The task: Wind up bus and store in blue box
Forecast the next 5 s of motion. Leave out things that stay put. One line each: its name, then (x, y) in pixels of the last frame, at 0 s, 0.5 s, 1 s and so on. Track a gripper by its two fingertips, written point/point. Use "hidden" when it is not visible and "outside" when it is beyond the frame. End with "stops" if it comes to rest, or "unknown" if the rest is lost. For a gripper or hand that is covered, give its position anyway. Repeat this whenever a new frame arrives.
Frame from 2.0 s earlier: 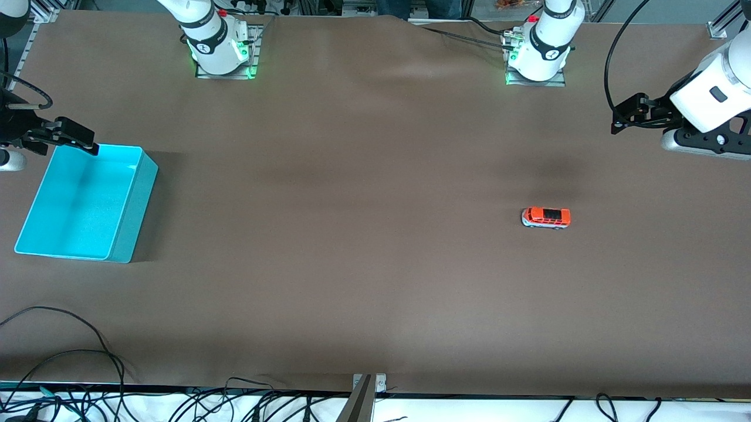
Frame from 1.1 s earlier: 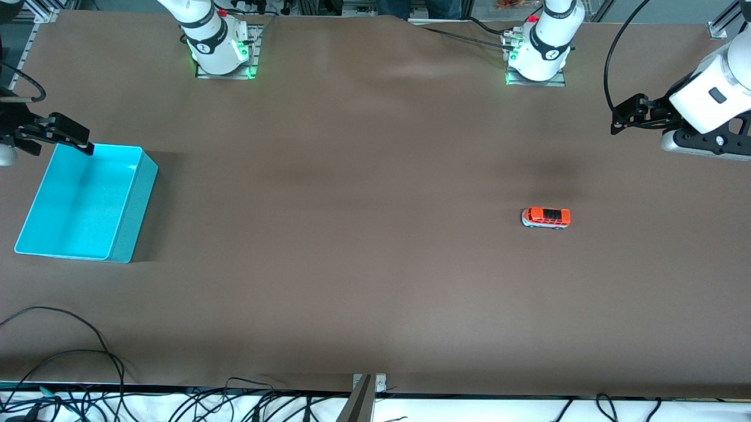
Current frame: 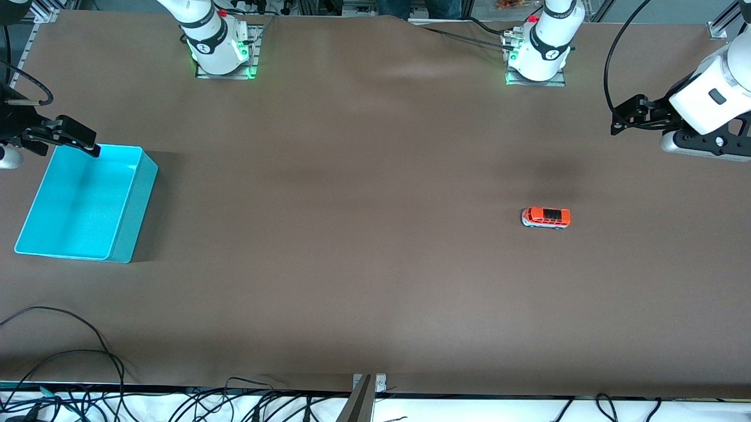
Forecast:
robot's left gripper: (615, 129)/(662, 136) (615, 130)/(662, 136) (615, 130)/(662, 136) (615, 130)/(662, 136) (615, 130)/(662, 136) (613, 128)/(660, 139) (605, 142)/(645, 166) (590, 151)/(618, 181) (569, 168)/(591, 198) (555, 181)/(571, 211) (562, 196)/(572, 227)

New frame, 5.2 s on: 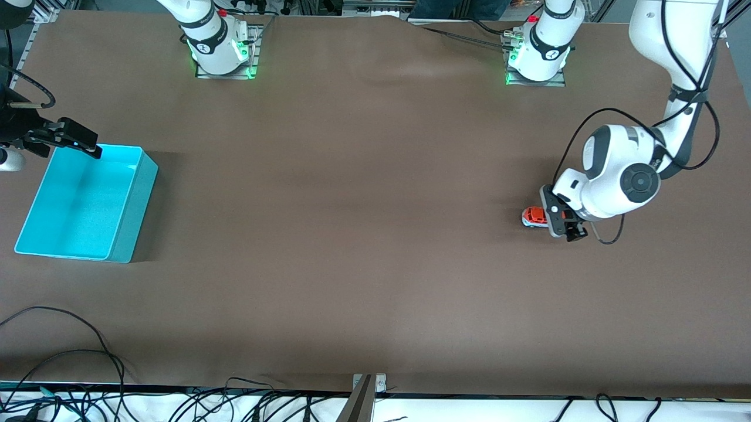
orange toy bus: (546, 218) (546, 218) (546, 218) (546, 218) (549, 218) (562, 219) (575, 219) (587, 219) (600, 219) (614, 219) (630, 219)
robot's left gripper: (554, 200)/(562, 231) (548, 202)/(552, 232) (547, 203)/(550, 231) (548, 209)/(549, 226) (549, 209)/(550, 226) (557, 210)/(559, 226) (574, 210)/(575, 227) (590, 211)/(593, 227) (599, 212)/(601, 228) (617, 211)/(620, 227) (632, 211)/(635, 227)

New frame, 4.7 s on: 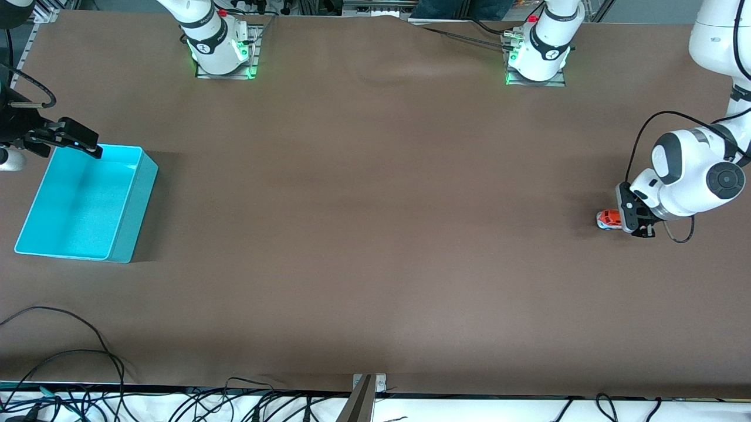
orange toy bus: (621, 219) (636, 218) (644, 218) (647, 218) (624, 218) (542, 218) (442, 218) (308, 219) (198, 220) (179, 221) (164, 222)
robot's left gripper: (623, 211)/(626, 227) (640, 210)/(643, 227) (648, 210)/(651, 227) (650, 209)/(653, 227) (644, 206)/(649, 235) (655, 199)/(664, 231) (630, 186)/(647, 220) (616, 183)/(638, 214) (640, 164)/(673, 197) (644, 161)/(684, 189) (628, 145)/(675, 160)

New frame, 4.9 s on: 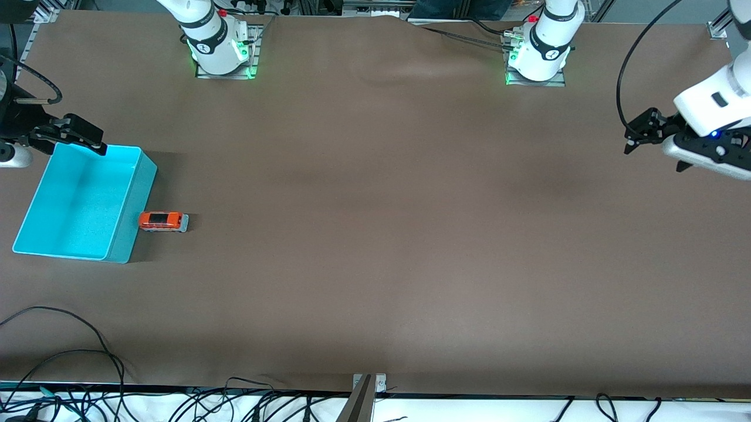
robot's left gripper: (629, 150)/(676, 166) (633, 135)/(679, 148) (624, 127)/(672, 140) (622, 124)/(669, 137) (627, 127)/(676, 140) (630, 131)/(680, 144) (626, 130)/(675, 144) (627, 130)/(675, 143) stops
robot's right gripper: (55, 150)/(102, 151) (54, 149)/(100, 150) (73, 154)/(116, 156) (99, 176)/(136, 179) (115, 186)/(150, 189) (125, 200)/(157, 209) (142, 206)/(165, 224) (156, 200)/(170, 224) (158, 203)/(168, 228) (156, 207)/(165, 232) (164, 214)/(172, 234)

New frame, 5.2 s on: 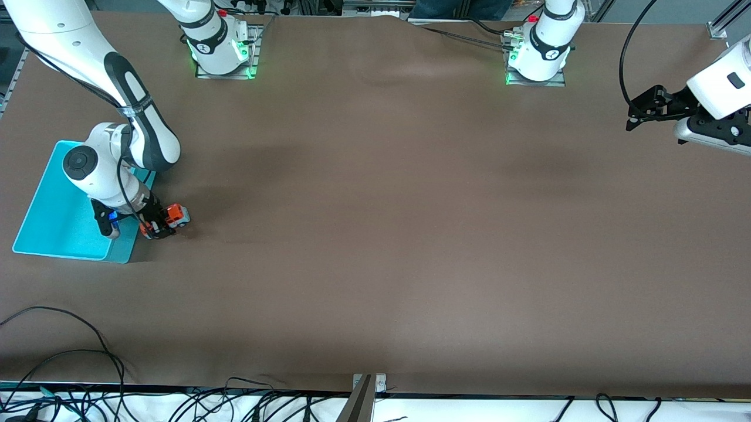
orange toy bus: (164, 222) (149, 207) (104, 182) (70, 169) (80, 179) (92, 183) stops
robot's right gripper: (165, 218)/(170, 232) (149, 205)/(157, 219) (110, 177)/(125, 188) (65, 166)/(84, 173) (75, 179)/(94, 184) (91, 181)/(109, 186) (76, 182)/(107, 191) (52, 173)/(88, 181) (32, 146)/(73, 155) (32, 118)/(72, 127) (68, 138)/(109, 147)

